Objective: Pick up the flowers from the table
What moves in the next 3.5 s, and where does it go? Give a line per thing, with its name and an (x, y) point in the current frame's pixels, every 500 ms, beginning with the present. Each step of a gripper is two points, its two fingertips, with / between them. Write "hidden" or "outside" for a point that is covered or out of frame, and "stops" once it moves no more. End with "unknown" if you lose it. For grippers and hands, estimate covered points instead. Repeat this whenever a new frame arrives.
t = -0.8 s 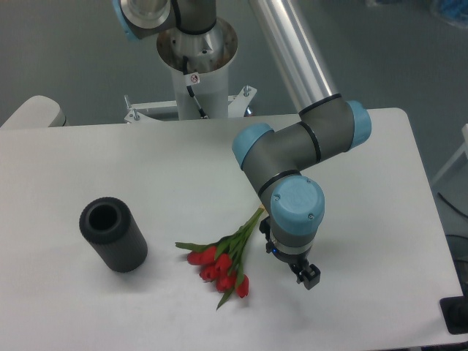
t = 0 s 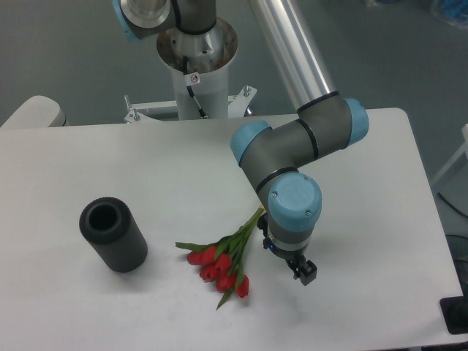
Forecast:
bunch of red tulips: (234, 247) (234, 247) (234, 247) (235, 248) (236, 251) (241, 254) (256, 263) (263, 271)
gripper: (298, 276)/(272, 242) (284, 255)/(259, 223) (270, 241)/(246, 212) (257, 240)/(231, 214) (248, 235)/(240, 227) (255, 241)/(254, 241) (274, 242)/(274, 242) (282, 259)/(282, 259)

